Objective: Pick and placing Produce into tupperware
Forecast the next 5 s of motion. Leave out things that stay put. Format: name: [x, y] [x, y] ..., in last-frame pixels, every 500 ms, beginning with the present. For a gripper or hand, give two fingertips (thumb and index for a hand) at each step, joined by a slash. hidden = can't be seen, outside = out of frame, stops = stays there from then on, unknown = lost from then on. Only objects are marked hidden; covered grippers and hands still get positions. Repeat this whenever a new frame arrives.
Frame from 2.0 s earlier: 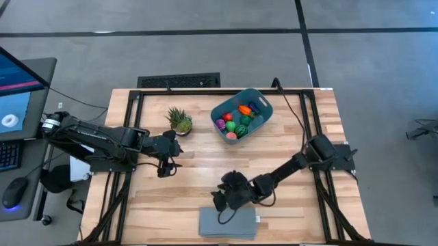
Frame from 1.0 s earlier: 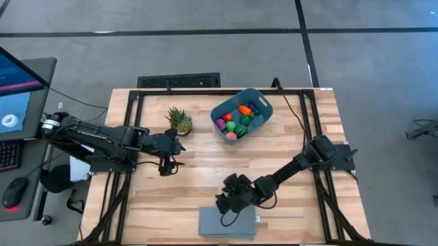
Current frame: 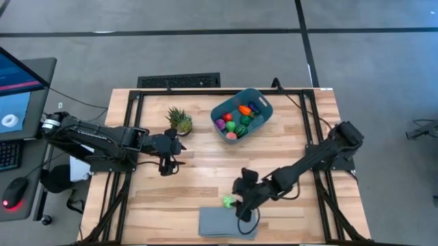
robot's right gripper: [231, 203]/[234, 192] [229, 204]/[231, 192] [229, 204]/[229, 193] [229, 206]/[228, 195] [227, 201]/[226, 189] [228, 205]/[227, 191] [227, 205]/[226, 189] [227, 211]/[225, 196] [228, 208]/[228, 193] stops

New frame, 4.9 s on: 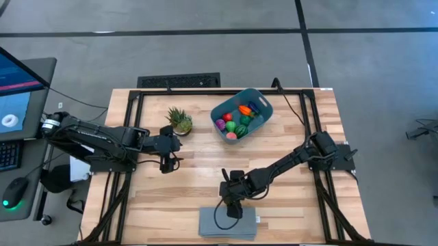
light green toy cabbage: hidden hidden [226, 168] [235, 147] [244, 127] [253, 106] [249, 103] [241, 111] [235, 114] stops
robot's left gripper: [183, 146]/[183, 158] [182, 146]/[183, 158] [182, 146]/[182, 158] [183, 146]/[182, 158] [185, 145]/[185, 158] [185, 144]/[185, 157] [185, 142]/[186, 155] [189, 136]/[191, 148] [188, 133]/[191, 144] [187, 132]/[191, 143] [188, 126]/[193, 138]
robot's right gripper: [227, 205]/[229, 193] [222, 196]/[225, 184] [222, 174]/[228, 163] [241, 146]/[251, 137] [252, 121]/[263, 114] [249, 113]/[260, 108] [243, 106]/[253, 104] [237, 114]/[245, 110] [231, 119]/[238, 114] [230, 117]/[238, 112] [230, 113]/[235, 103]

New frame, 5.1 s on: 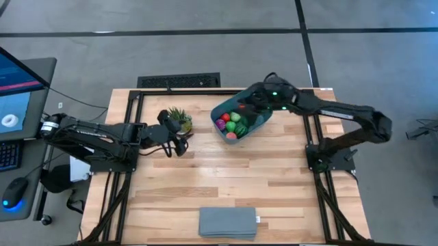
robot's left gripper: [187, 123]/[193, 134] [177, 101]/[187, 111] [192, 91]/[197, 105] [168, 95]/[175, 107] [149, 101]/[156, 111] [151, 105]/[158, 116] [154, 110]/[160, 120] [156, 113]/[161, 124] [150, 112]/[155, 124] [146, 113]/[152, 125] [139, 113]/[145, 126]
robot's right gripper: [232, 111]/[237, 102] [251, 115]/[254, 104] [261, 123]/[259, 106] [278, 117]/[279, 101] [282, 119]/[282, 104] [285, 123]/[285, 109] [279, 141]/[276, 126] [280, 145]/[275, 130] [285, 149]/[280, 133] [290, 152]/[284, 136] [289, 152]/[283, 136]

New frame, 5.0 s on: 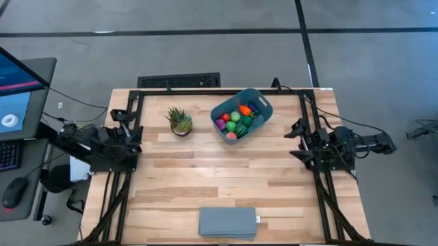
robot's left gripper: [139, 113]/[145, 126] [151, 125]/[153, 139] [160, 124]/[162, 138] [165, 126]/[170, 138] [166, 127]/[170, 138] [171, 144]/[169, 158] [172, 143]/[170, 156] stops
robot's right gripper: [289, 152]/[283, 136] [290, 149]/[285, 133] [288, 150]/[283, 134] [278, 160]/[273, 146] stops

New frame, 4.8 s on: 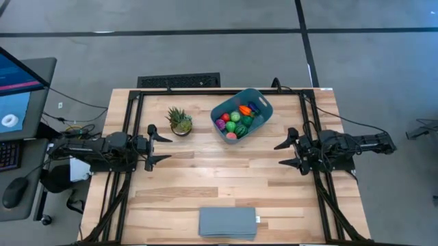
human hand: outside outside outside outside outside outside outside outside [1, 193]/[15, 180] [1, 195]/[9, 183] [0, 196]/[4, 185]
robot's right gripper: [279, 163]/[274, 149] [279, 163]/[274, 149] [278, 163]/[274, 148] [274, 151]/[274, 136] stops

